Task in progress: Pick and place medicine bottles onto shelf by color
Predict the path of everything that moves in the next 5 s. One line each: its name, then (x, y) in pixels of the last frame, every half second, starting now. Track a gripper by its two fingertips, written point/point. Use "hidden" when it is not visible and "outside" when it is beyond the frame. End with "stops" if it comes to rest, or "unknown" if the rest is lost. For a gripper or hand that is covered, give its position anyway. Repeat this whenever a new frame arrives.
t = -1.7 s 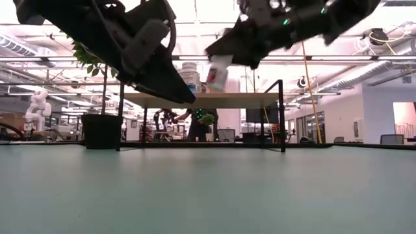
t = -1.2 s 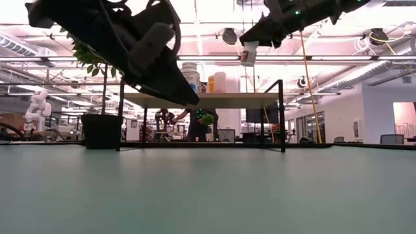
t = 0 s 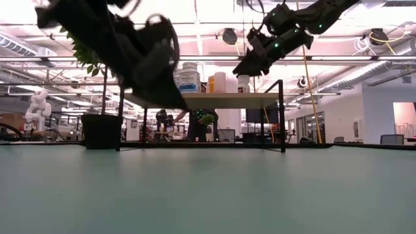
robot's left gripper: (177, 112)/(188, 113) (145, 89)/(155, 87) (143, 97)/(149, 89) (141, 44)/(141, 39) (116, 18)/(115, 17) (112, 31)/(112, 31) (112, 55)/(112, 55) (101, 68)/(101, 68) (102, 63)/(102, 63) stops
robot's right gripper: (234, 72)/(238, 77) (248, 33)/(248, 39) (272, 41)/(269, 44) (294, 15)/(293, 16) (318, 1)/(318, 1) outside (328, 31)/(328, 31) (340, 35)/(340, 35) stops

